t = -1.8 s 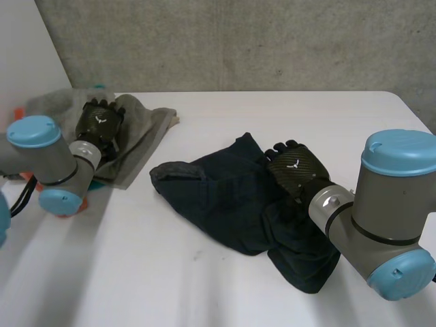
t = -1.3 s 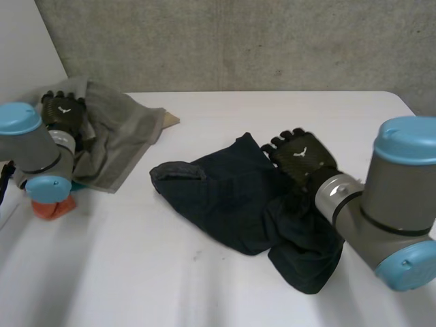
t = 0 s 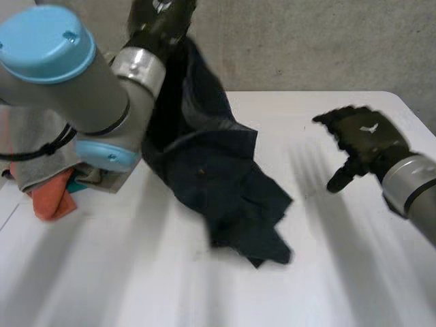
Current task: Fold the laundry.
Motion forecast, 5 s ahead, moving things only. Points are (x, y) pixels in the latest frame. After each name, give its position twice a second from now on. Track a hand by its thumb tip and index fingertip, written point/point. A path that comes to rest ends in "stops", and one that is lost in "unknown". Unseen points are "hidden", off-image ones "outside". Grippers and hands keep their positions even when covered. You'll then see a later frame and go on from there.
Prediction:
dark navy shorts: (208, 162) (242, 194) (238, 196) (241, 190) (251, 186) (249, 190) (252, 189) (243, 158) (266, 89) (324, 210) (325, 209)
left robot hand: (183, 42)/(191, 17) (332, 140)/(367, 89) (190, 114)/(210, 31) (163, 203)/(183, 140) (161, 227)/(178, 168) (167, 223)/(179, 177) (177, 209)/(185, 191) (167, 126)/(172, 115) outside (177, 180)/(186, 117) (183, 190)/(189, 127)
right robot hand: (330, 189)/(314, 120) (371, 189)/(362, 123) (326, 203)/(302, 135) (323, 160)/(313, 128) (345, 137)/(328, 92) (306, 223)/(283, 158) (274, 247)/(255, 199) (276, 159)/(264, 134) outside (341, 82)/(327, 78) (344, 85)/(330, 81)

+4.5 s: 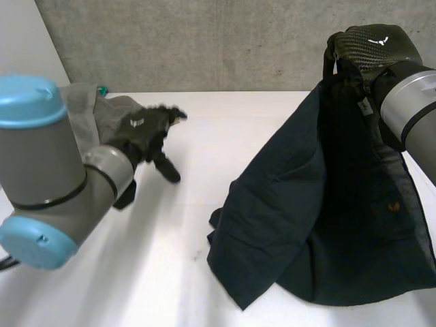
dark navy shorts: (324, 210) (325, 209) (326, 208) (330, 199) (265, 121) (247, 126) (249, 155) (253, 178) (252, 176) (254, 170) (253, 165)
left robot hand: (177, 180)/(186, 117) (183, 190)/(189, 127) (188, 200)/(193, 138) (226, 229)/(234, 194) outside outside (149, 46)/(147, 9) (162, 108)/(158, 43) (167, 255)/(179, 210) (168, 220)/(177, 195) (138, 154)/(147, 138)
right robot hand: (341, 82)/(327, 78) (344, 85)/(330, 81) (348, 88)/(333, 85) (359, 71)/(342, 66) outside outside (356, 88)/(345, 58) (337, 146)/(320, 88) (338, 229)/(312, 193) (343, 211)/(323, 189) (372, 166)/(354, 147)

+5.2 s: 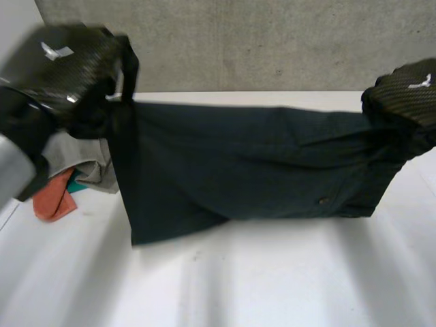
dark navy shorts: (252, 164) (260, 176) (268, 188) (270, 190) (270, 190) (288, 191) (262, 196) (247, 199) (246, 200) (245, 202) (270, 185)
left robot hand: (119, 119)/(128, 102) (154, 132)/(168, 93) (189, 144)/(209, 83) (193, 163)/(214, 98) (193, 171)/(213, 106) (191, 171)/(209, 104) (173, 162)/(188, 93) (199, 169)/(219, 108) (220, 194)/(240, 140) (232, 179)/(266, 116) (259, 175)/(312, 98)
right robot hand: (387, 142)/(369, 121) (376, 169)/(362, 144) (365, 196)/(354, 166) (391, 208)/(377, 175) (363, 234)/(352, 190) (388, 214)/(376, 186) (260, 214)/(239, 187) (248, 202)/(230, 155) (294, 202)/(280, 145) (300, 211)/(287, 154) (309, 212)/(297, 168)

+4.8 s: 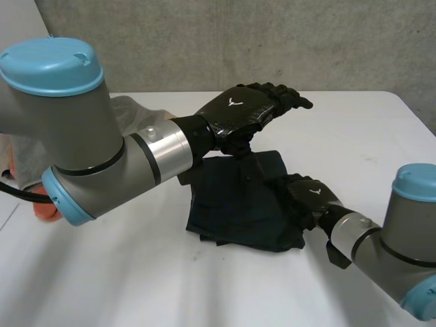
dark navy shorts: (245, 202) (306, 159) (347, 142) (375, 141) (398, 141) stops
gray towel: (83, 137) (83, 137) (83, 137) (83, 137) (84, 137) (89, 137) (120, 135) (208, 155) (205, 165) (206, 169) (207, 169)
orange towel: (48, 157) (48, 157) (48, 157) (48, 157) (48, 157) (49, 155) (56, 149) (63, 149) (63, 145) stops
left robot hand: (259, 181)/(311, 106) (259, 165)/(312, 87) (258, 152)/(309, 70) (256, 141)/(304, 55) (219, 128)/(258, 45) (75, 109)/(86, 61) (101, 99)/(105, 80) (226, 136)/(238, 91) (146, 165)/(161, 122) (112, 163)/(125, 130) (110, 138)/(116, 122)
right robot hand: (285, 240)/(272, 187) (344, 171)/(335, 140) outside outside outside (318, 184)/(285, 126) (331, 202)/(300, 144) (349, 193)/(323, 133) (312, 214)/(275, 152) (305, 201)/(268, 148) (316, 166)/(289, 128)

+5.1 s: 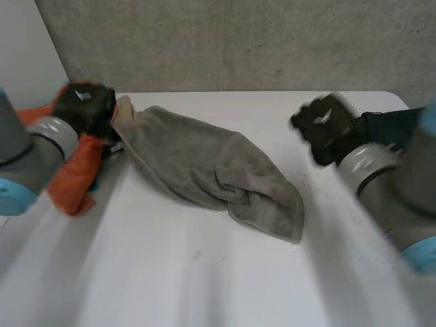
gray towel: (208, 169) (194, 156) (179, 139) (204, 143) (216, 116) (229, 89) (240, 175) (247, 202) (251, 196) (253, 193) (257, 191)
left robot hand: (109, 134)/(114, 121) (93, 88)/(103, 72) (96, 48)/(107, 32) (87, 64)/(99, 49) (96, 68)/(105, 54) (106, 73)/(112, 59) (98, 214)/(112, 197) (121, 196)/(135, 178) (140, 171)/(158, 131) (142, 167)/(163, 114) (139, 171)/(160, 117)
right robot hand: (319, 159)/(294, 124) (304, 222)/(285, 170) (275, 215)/(267, 177) (336, 130)/(324, 113) (348, 108)/(338, 92) (360, 86)/(352, 70) (378, 203)/(359, 187) (365, 194)/(350, 178) (360, 164)/(342, 127) (363, 158)/(333, 118) (373, 154)/(337, 113)

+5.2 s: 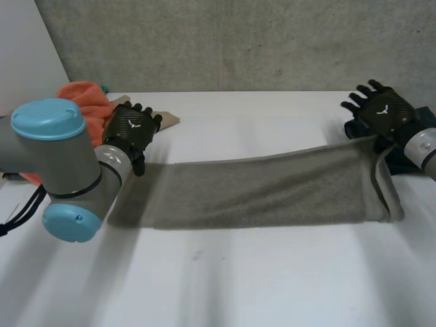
gray towel: (259, 189) (254, 172) (248, 156) (249, 147) (243, 120) (230, 78) (221, 130) (221, 148) (228, 183) (240, 206) (249, 198)
left robot hand: (139, 173)/(159, 119) (156, 172)/(173, 132) (174, 171)/(187, 145) (167, 164)/(177, 147) (121, 138)/(129, 123) outside (107, 143)/(115, 127) (97, 178)/(105, 161) (81, 226)/(93, 209) (82, 225)/(97, 208) (102, 172)/(114, 154)
right robot hand: (377, 149)/(343, 104) (367, 109)/(339, 73) (357, 68)/(335, 41) (378, 52)/(364, 32) (388, 121)/(373, 106) outside (347, 154)/(336, 139) (352, 179)/(339, 162) (380, 220)/(362, 203) (397, 223)/(376, 208) (383, 183)/(367, 166)

